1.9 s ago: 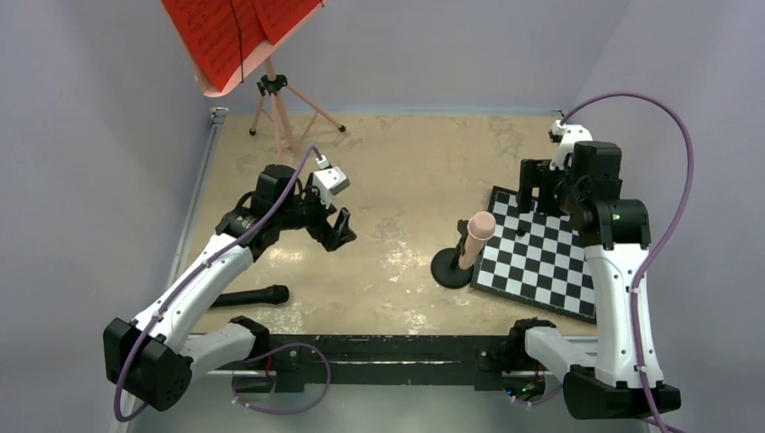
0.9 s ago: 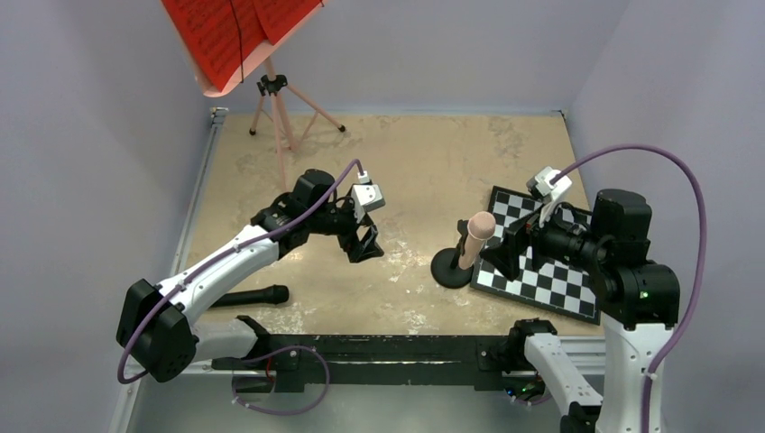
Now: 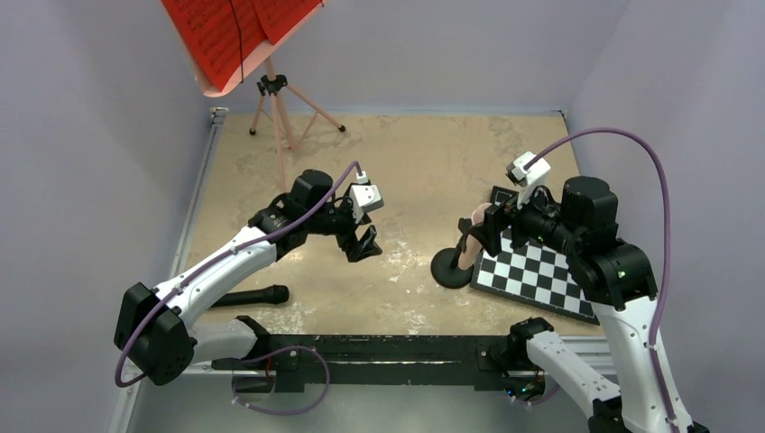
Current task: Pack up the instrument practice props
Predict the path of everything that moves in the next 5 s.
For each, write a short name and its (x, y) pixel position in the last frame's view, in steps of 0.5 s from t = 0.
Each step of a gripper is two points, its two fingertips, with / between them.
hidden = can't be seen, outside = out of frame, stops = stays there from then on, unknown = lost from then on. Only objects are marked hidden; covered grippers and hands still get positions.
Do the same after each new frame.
pink microphone: (475, 234) (471, 236) (467, 238) (453, 239) (437, 240) (420, 234) (407, 225) (418, 223) (417, 221) stops
black round-base microphone stand: (454, 257) (452, 258) (449, 258) (433, 257) (413, 255) (393, 256) (388, 254) (392, 250) stops
robot's left gripper: (371, 222)/(382, 251) (370, 226)/(380, 254) (367, 227)/(378, 256) (362, 237)/(370, 267) (359, 242)/(364, 275) (354, 249)/(359, 282) (353, 247)/(357, 282) (357, 243)/(361, 278) (365, 213)/(369, 249) (382, 197)/(382, 233) (394, 201)/(389, 232)
robot's right gripper: (470, 227)/(500, 204) (467, 229)/(482, 214) (458, 236)/(469, 217) (446, 259)/(446, 235) (435, 257)/(427, 232) (418, 247)/(404, 225) (408, 240)/(395, 219) (420, 253)/(398, 212) (429, 248)/(422, 200) (418, 224)/(427, 179) (426, 226)/(439, 183)

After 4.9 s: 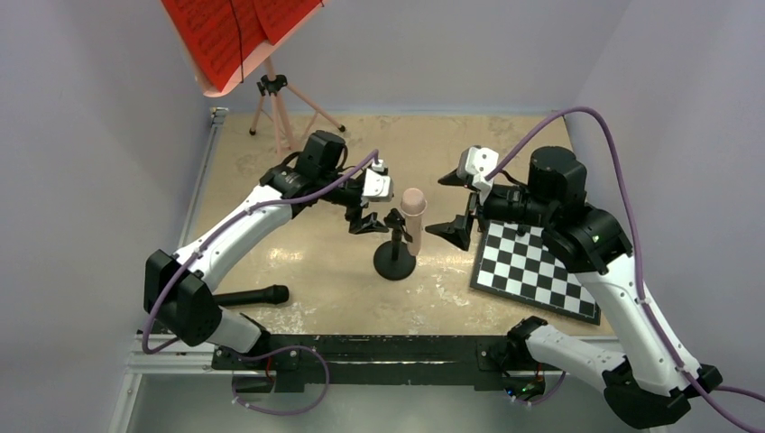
pink microphone: (412, 219) (414, 220) (412, 220) (409, 220) (406, 220) (410, 218) (434, 221) (444, 222) (444, 221) (452, 192) (435, 165)
robot's left gripper: (393, 197)/(389, 230) (397, 206)/(390, 234) (400, 208)/(396, 229) (394, 217)/(391, 235) (390, 215)/(390, 231) (390, 217)/(390, 232) (390, 219)/(390, 234) (390, 219)/(390, 234) (383, 213)/(385, 249) (350, 193)/(359, 235) (399, 142)/(410, 183)
robot's right gripper: (426, 225)/(439, 181) (417, 230)/(428, 190) (399, 225)/(406, 195) (400, 229)/(399, 205) (398, 223)/(397, 201) (401, 223)/(399, 201) (431, 224)/(429, 200) (441, 228)/(440, 203) (440, 225)/(440, 202) (449, 195)/(453, 171) (432, 133)/(442, 116)

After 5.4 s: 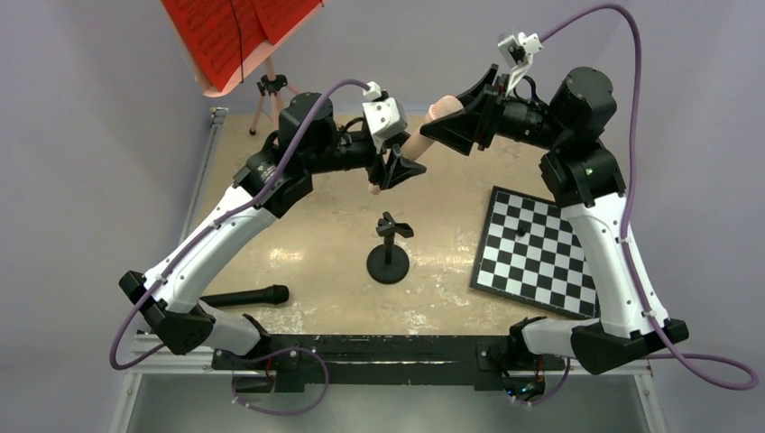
pink microphone: (417, 142) (416, 146) (361, 169) (308, 226) (269, 269) (257, 260) (253, 268) (250, 274) (248, 281) (249, 284) (250, 276)
black microphone: (243, 297) (243, 297) (243, 297) (243, 297) (243, 297) (243, 297) (243, 297) (242, 298) (240, 307) (237, 322) (234, 327)
robot's left gripper: (418, 142)/(427, 167) (421, 144)/(426, 160) (382, 160)/(387, 176) (303, 233)/(299, 249) (269, 263)/(266, 276) (258, 251)/(255, 263) (256, 269)/(254, 281) (254, 273)/(251, 285) (250, 276)/(246, 293) (246, 277)/(242, 295) (249, 266)/(246, 289)
robot's right gripper: (423, 125)/(430, 111) (421, 130)/(427, 117) (438, 159)/(446, 124) (441, 167)/(451, 136) (444, 184)/(455, 152) (446, 190)/(459, 158) (449, 202)/(464, 170) stops

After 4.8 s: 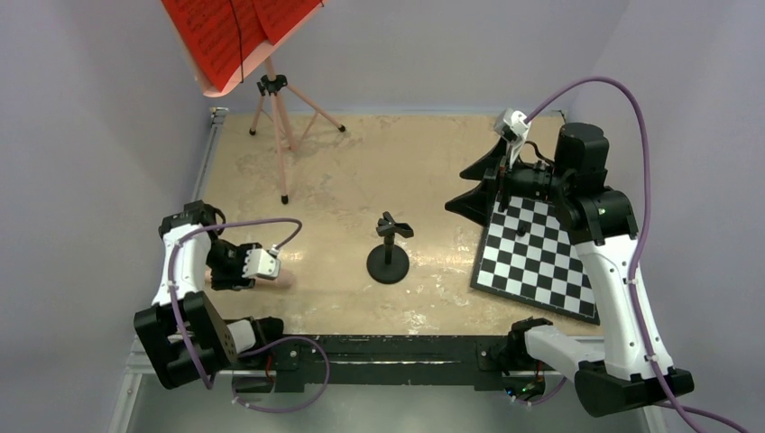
pink microphone: (251, 280) (252, 271) (253, 272) (251, 300) (247, 307) stops
black round-base microphone stand: (388, 252) (388, 252) (388, 252) (388, 252) (388, 252) (388, 252) (388, 252) (388, 252) (385, 250) (330, 243) (275, 249)
robot's left gripper: (245, 270)/(241, 290) (246, 217)/(251, 227) (257, 245)/(261, 254) (258, 246)/(262, 256) (266, 242)/(270, 256) (337, 206)/(336, 242) (397, 201)/(388, 232) (408, 222)/(401, 240) (399, 229)/(396, 236) (325, 211)/(325, 218) (262, 231)/(267, 237)
robot's right gripper: (446, 203)/(461, 173) (445, 203)/(459, 174) (444, 202)/(458, 175) (443, 201)/(457, 175) (443, 202)/(457, 176) (444, 203)/(459, 176) (446, 209)/(460, 182) (470, 187)/(499, 177) stops

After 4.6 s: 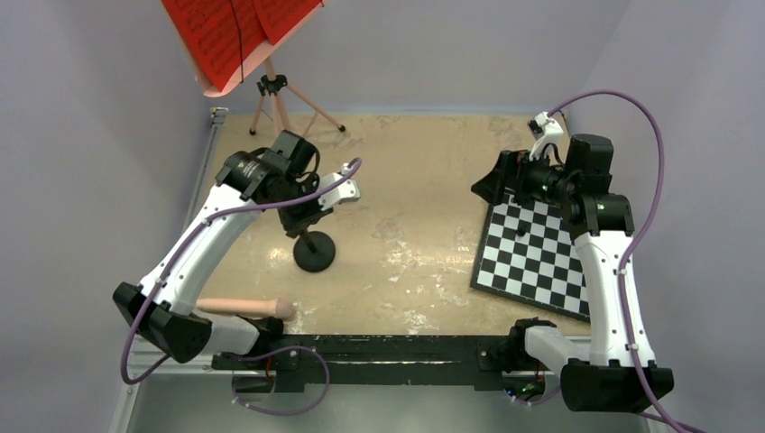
black round-base microphone stand: (310, 240) (261, 252) (231, 258) stops
pink tripod music stand with red sheets: (257, 66) (257, 66) (257, 66) (257, 66) (257, 66) (257, 66) (257, 66) (257, 66) (257, 66) (263, 68) (294, 73)
robot's left gripper: (306, 219)/(308, 226) (247, 228)/(252, 234) (219, 225)/(225, 229) (207, 209)/(239, 235) (249, 218)/(276, 249) (254, 155)/(285, 166) (284, 149)/(312, 158) (274, 137)/(298, 139) (277, 126)/(282, 126) (281, 127)/(286, 127) (298, 133)/(303, 134)
robot's right gripper: (474, 187)/(502, 181) (471, 185)/(499, 181) (471, 185)/(498, 182) (471, 188)/(497, 178) (460, 252)/(466, 218) (439, 169)/(455, 139) (432, 167)/(449, 139) (431, 167)/(448, 142) (430, 169)/(447, 144) (431, 171)/(448, 146) (426, 147)/(443, 121)

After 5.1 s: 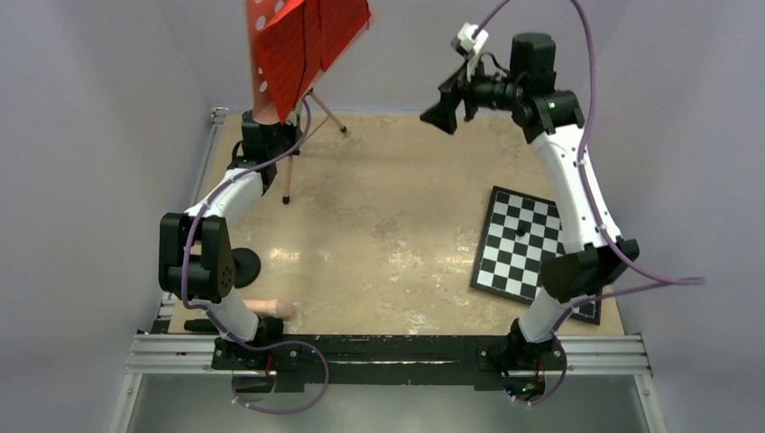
pink tripod music stand with red sheets: (299, 74) (286, 74) (291, 79) (312, 89) (311, 102) (298, 112) (293, 115) (295, 115) (290, 113) (288, 108) (302, 99)
robot's left gripper: (296, 132)/(301, 133) (293, 133)/(297, 134) (317, 145)/(321, 146) (339, 161)/(342, 162) (346, 183)/(349, 184) (339, 203)/(342, 205) (334, 205)/(337, 207) (331, 204)/(334, 206) (329, 202)/(332, 204) (324, 199)/(327, 201) (339, 191)/(342, 193)
robot's right gripper: (420, 117)/(437, 89) (393, 97)/(410, 62) (396, 109)/(413, 77) (401, 113)/(419, 81) (403, 115)/(421, 82) (398, 148)/(404, 122) (353, 168)/(352, 145) (346, 167)/(344, 155) (342, 166)/(339, 155) (333, 163)/(333, 162) (362, 164)/(362, 161)

